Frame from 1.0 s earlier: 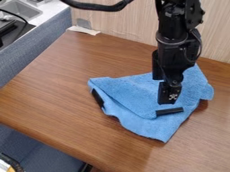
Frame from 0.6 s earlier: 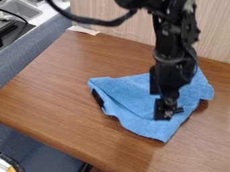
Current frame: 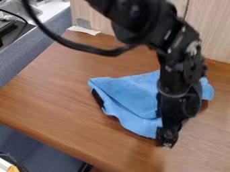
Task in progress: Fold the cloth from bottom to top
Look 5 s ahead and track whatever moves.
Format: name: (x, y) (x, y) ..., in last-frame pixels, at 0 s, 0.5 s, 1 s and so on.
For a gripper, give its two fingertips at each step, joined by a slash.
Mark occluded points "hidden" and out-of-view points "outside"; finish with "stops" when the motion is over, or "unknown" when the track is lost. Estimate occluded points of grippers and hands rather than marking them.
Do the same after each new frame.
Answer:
blue cloth with black tape: (154, 99) (154, 99) (154, 98) (155, 101) (158, 99) (156, 88) (148, 89) (149, 90) stops
black robot gripper: (162, 117)/(165, 146) (155, 127)/(157, 151) (154, 134)/(155, 138) (163, 127)/(164, 131) (173, 95)/(174, 98) (153, 66)/(154, 69) (141, 70)/(142, 73) (142, 75)/(143, 78) (143, 80)/(145, 83) (141, 62)/(143, 68) (138, 44)/(141, 54)

